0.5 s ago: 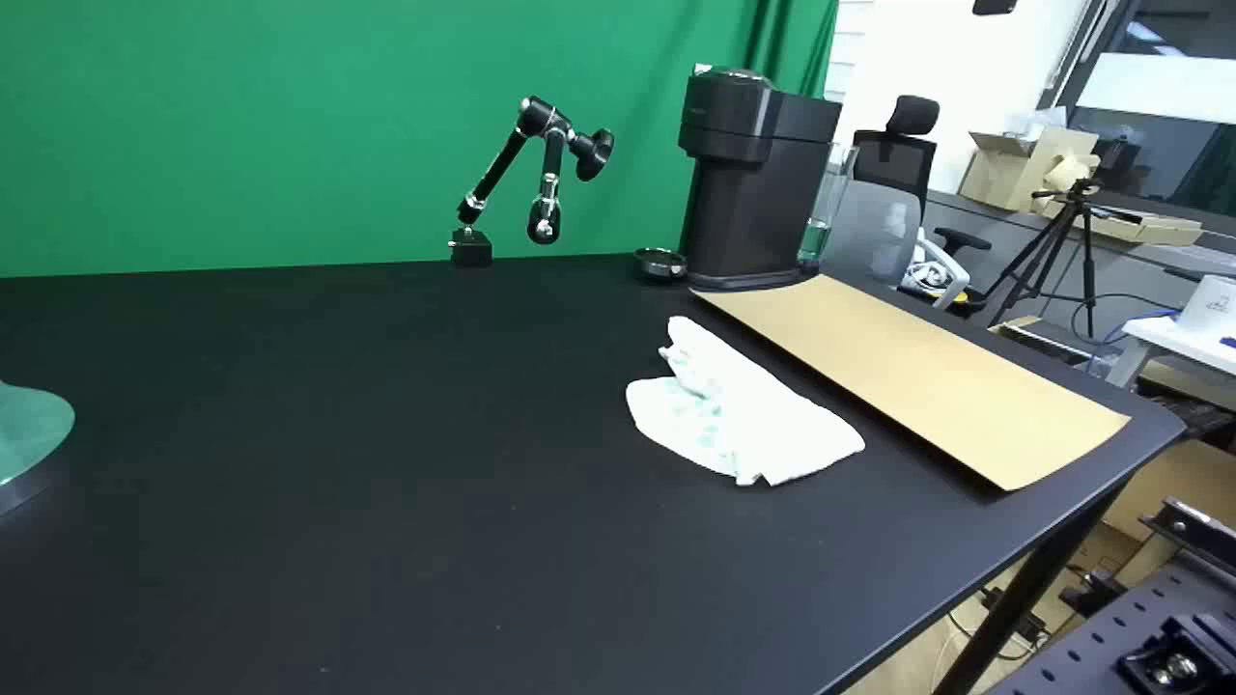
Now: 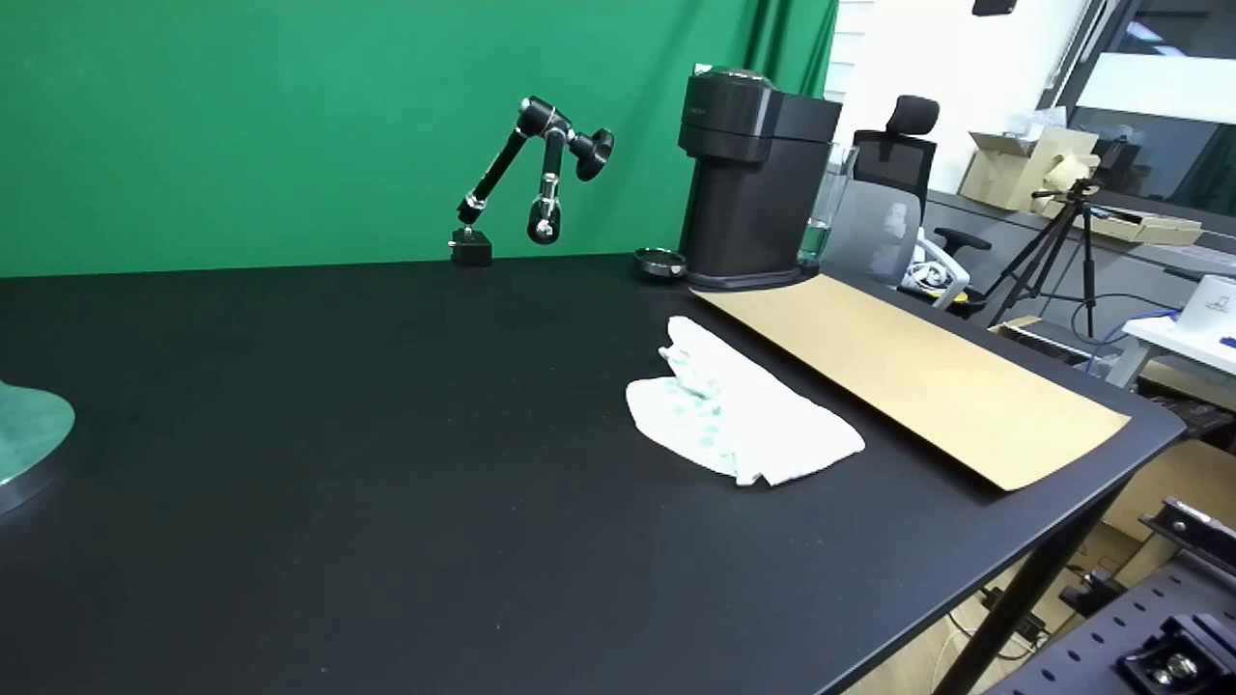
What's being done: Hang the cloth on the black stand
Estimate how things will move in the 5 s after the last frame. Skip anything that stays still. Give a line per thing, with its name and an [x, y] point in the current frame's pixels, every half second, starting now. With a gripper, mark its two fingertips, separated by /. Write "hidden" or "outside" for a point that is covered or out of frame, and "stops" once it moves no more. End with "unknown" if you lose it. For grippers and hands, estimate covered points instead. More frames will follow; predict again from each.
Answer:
white cloth with green pattern: [738, 409] [738, 409] [738, 409] [738, 409] [738, 409] [738, 409] [731, 403] [695, 318] [643, 184] [598, 137] [557, 145]
black two-finger gripper: [904, 0]/[993, 12] [844, 81]/[935, 89] [782, 170]/[873, 174] [718, 322]/[804, 309] [696, 425]/[775, 405] [706, 432]/[758, 418] [723, 395]/[743, 388] [699, 272]/[710, 267] [656, 99]/[668, 94] [607, 35]/[619, 33] [543, 45]/[555, 45]

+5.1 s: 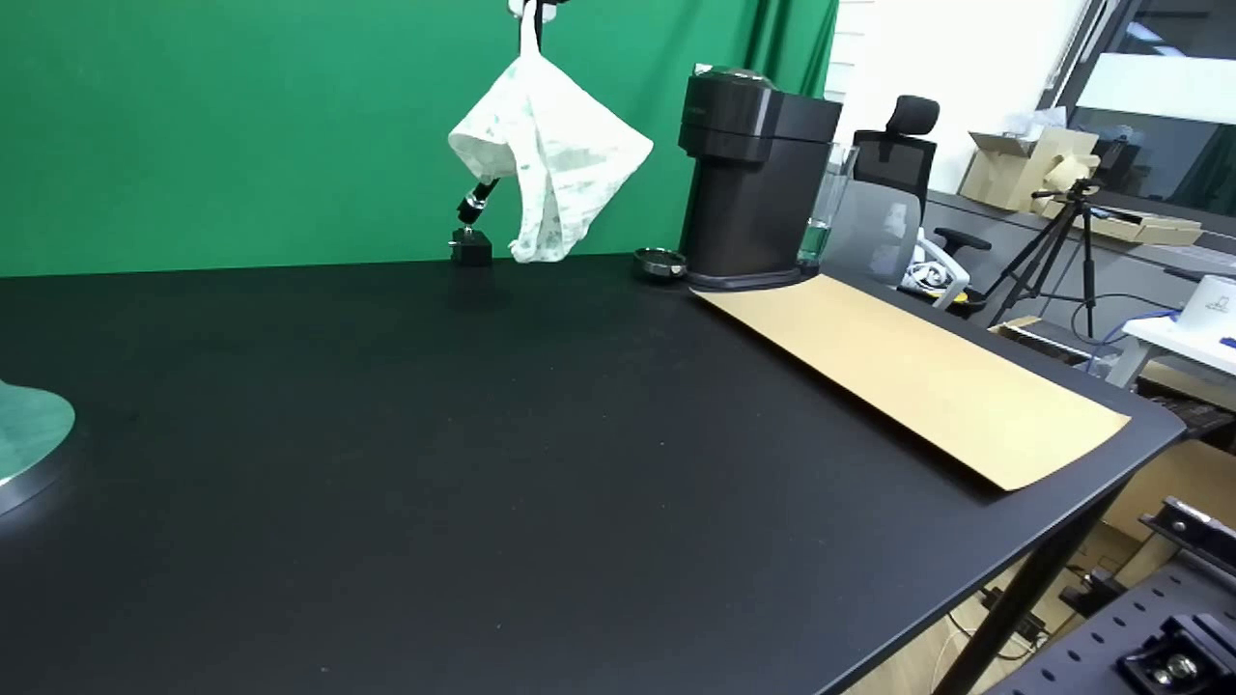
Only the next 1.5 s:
white cloth with green pattern: [547, 149] [544, 191] [541, 234] [539, 274]
black two-finger gripper: [525, 50]/[537, 50] [519, 44]/[563, 50] [513, 38]/[588, 49] [508, 33]/[612, 48]

